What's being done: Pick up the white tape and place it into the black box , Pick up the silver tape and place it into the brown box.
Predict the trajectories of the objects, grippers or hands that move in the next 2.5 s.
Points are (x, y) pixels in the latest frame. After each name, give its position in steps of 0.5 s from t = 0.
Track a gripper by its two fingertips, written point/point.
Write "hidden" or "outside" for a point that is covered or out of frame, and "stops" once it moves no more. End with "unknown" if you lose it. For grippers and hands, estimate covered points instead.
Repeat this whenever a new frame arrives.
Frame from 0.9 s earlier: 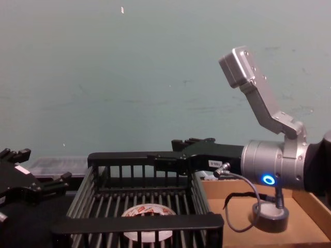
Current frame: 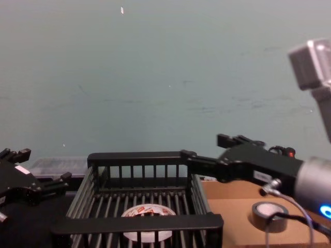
right gripper: (183, 156)/(219, 139) (214, 172)/(254, 156) (246, 187)/(289, 173) (263, 201)/(308, 187) (262, 206)/(307, 193) (262, 206)/(307, 192)

